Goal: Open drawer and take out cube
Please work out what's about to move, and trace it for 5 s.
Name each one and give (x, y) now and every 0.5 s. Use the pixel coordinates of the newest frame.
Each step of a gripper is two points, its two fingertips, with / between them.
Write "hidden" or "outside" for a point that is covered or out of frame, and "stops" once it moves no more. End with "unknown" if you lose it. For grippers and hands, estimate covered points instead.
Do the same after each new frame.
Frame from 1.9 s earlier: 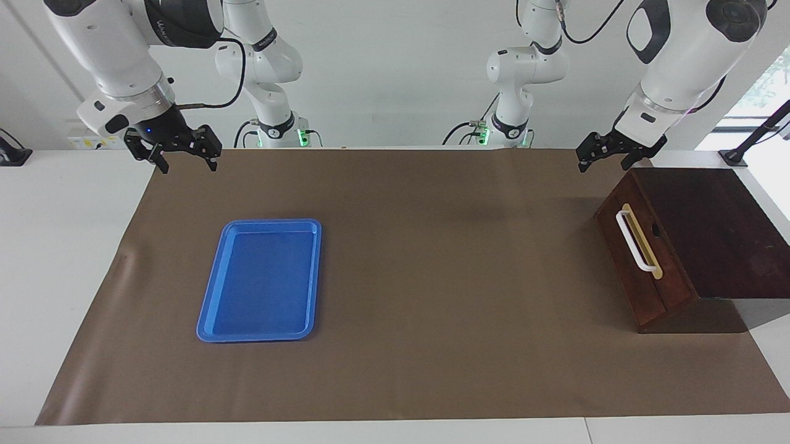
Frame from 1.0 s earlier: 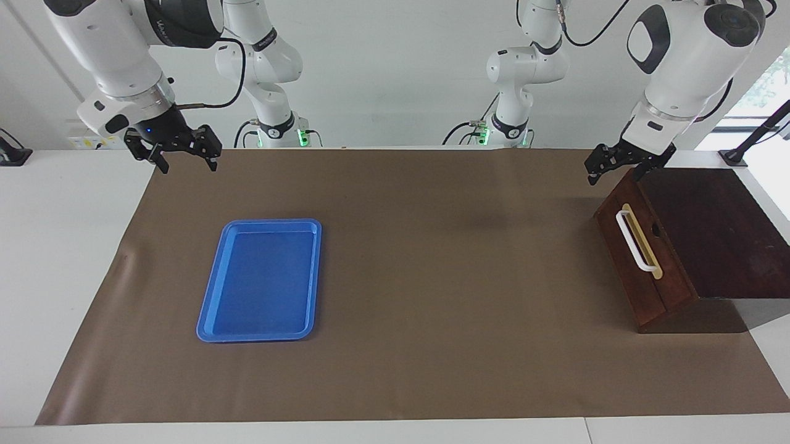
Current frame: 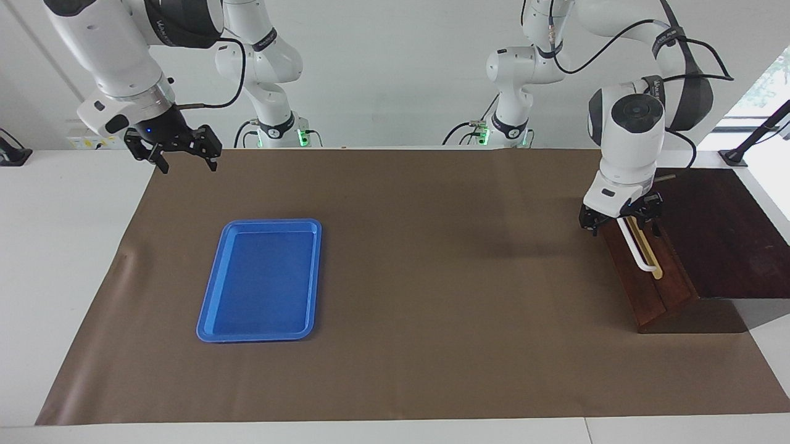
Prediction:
wooden drawer with white handle: (676, 247) (676, 247) (676, 247) (676, 247) (676, 247) (670, 247) (654, 248) (624, 249) stops
yellow cube: hidden hidden hidden hidden hidden (657, 227) (643, 228) (613, 229) stops
robot's left gripper: (602, 237)/(644, 230) (598, 241)/(639, 234) (594, 244)/(634, 238) (596, 246)/(636, 240) (594, 249)/(634, 243) (586, 252)/(625, 246) (564, 253)/(603, 249) (535, 250)/(574, 249) (533, 250)/(572, 249) (531, 240)/(572, 237) (568, 228)/(606, 212)

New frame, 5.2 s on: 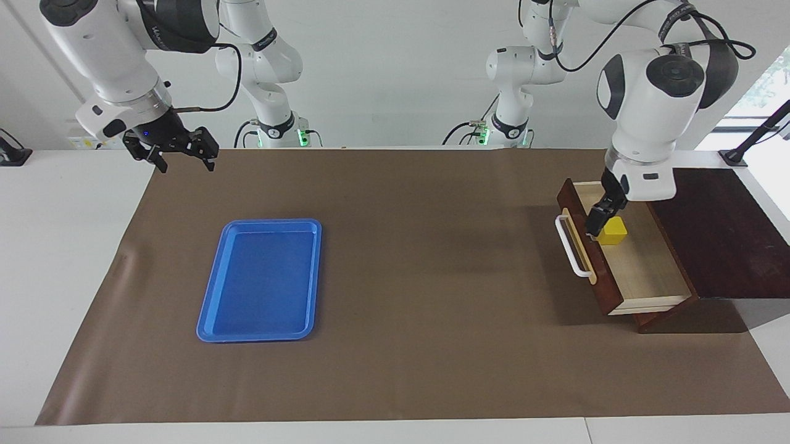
yellow cube: (610, 229) (610, 229) (610, 229) (610, 229) (607, 228) (610, 224) (590, 217) (513, 205) (449, 202) (435, 208) (434, 210)
robot's left gripper: (594, 233)/(618, 208) (642, 244)/(632, 212) (637, 240)/(622, 210) (628, 241)/(613, 211) (622, 237)/(610, 214) (620, 237)/(610, 219) (633, 222)/(622, 204) (531, 217)/(522, 198) (451, 211)/(445, 193) (449, 217)/(441, 199) (448, 219)/(440, 202)
robot's right gripper: (166, 169)/(210, 168) (166, 169)/(210, 168) (168, 167)/(212, 164) (168, 167)/(211, 164) (168, 167)/(212, 164) (168, 167)/(212, 164) (163, 166)/(206, 164) (161, 161)/(200, 169) (198, 157)/(220, 180) (229, 172)/(240, 199) (260, 194)/(263, 225)

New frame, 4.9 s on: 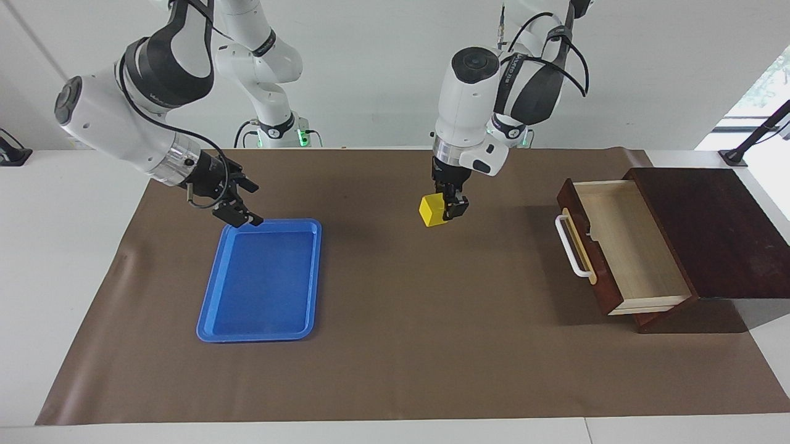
yellow cube: (434, 210) (431, 211) (426, 213) (415, 219) (399, 227) stops
robot's left gripper: (448, 219)/(440, 201) (446, 221)/(438, 203) (437, 222)/(430, 205) (428, 229)/(421, 212) (411, 236)/(405, 219) stops
robot's right gripper: (256, 192)/(261, 222) (307, 208)/(308, 241) (340, 212)/(346, 245) (365, 219)/(375, 250) (370, 213)/(385, 242) (366, 216)/(382, 244) (368, 218)/(382, 247) (381, 222)/(394, 251) (388, 222)/(402, 251) stops

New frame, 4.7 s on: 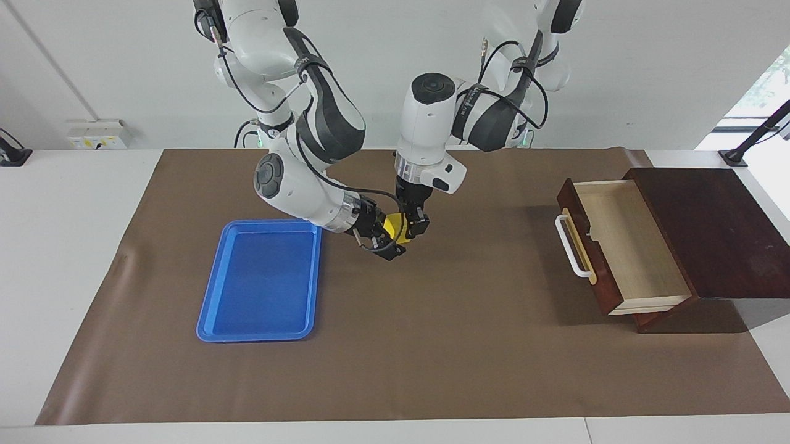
wooden drawer with white handle: (621, 249) (621, 249) (621, 249) (621, 249) (621, 249) (621, 249) (621, 249) (621, 249) (624, 249) (636, 249) (659, 247)
yellow cube: (397, 227) (399, 228) (399, 229) (395, 232) (366, 243) (312, 257) (272, 258) (259, 249) stops
robot's left gripper: (411, 238)/(403, 221) (412, 239)/(405, 222) (413, 240)/(405, 223) (408, 243)/(400, 225) (423, 250)/(409, 221) (477, 261)/(459, 231) (545, 272)/(524, 240) (581, 273)/(562, 240) (595, 272)/(579, 239) (609, 271)/(594, 237) (639, 267)/(624, 233)
robot's right gripper: (388, 223)/(401, 252) (392, 229)/(401, 248) (392, 231)/(400, 248) (385, 234)/(393, 251) (363, 244)/(367, 263) (306, 256)/(305, 277) (270, 254)/(270, 273) (255, 244)/(256, 261) stops

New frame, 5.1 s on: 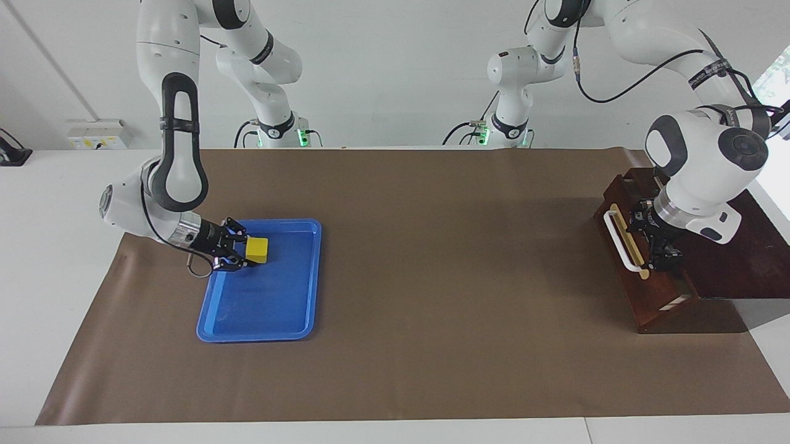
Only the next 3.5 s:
robot's left gripper: (646, 267)/(631, 233) (661, 266)/(645, 232) (659, 265)/(644, 232) (655, 233)/(648, 199) (604, 197)/(624, 173) (582, 175)/(618, 167) (582, 164)/(619, 158) (572, 164)/(611, 161)
robot's right gripper: (256, 247)/(255, 264) (257, 242)/(254, 268) (245, 233)/(243, 262) (202, 185)/(209, 213) (174, 149)/(200, 168) (158, 146)/(198, 152) (152, 149)/(195, 151) (152, 153)/(196, 154)

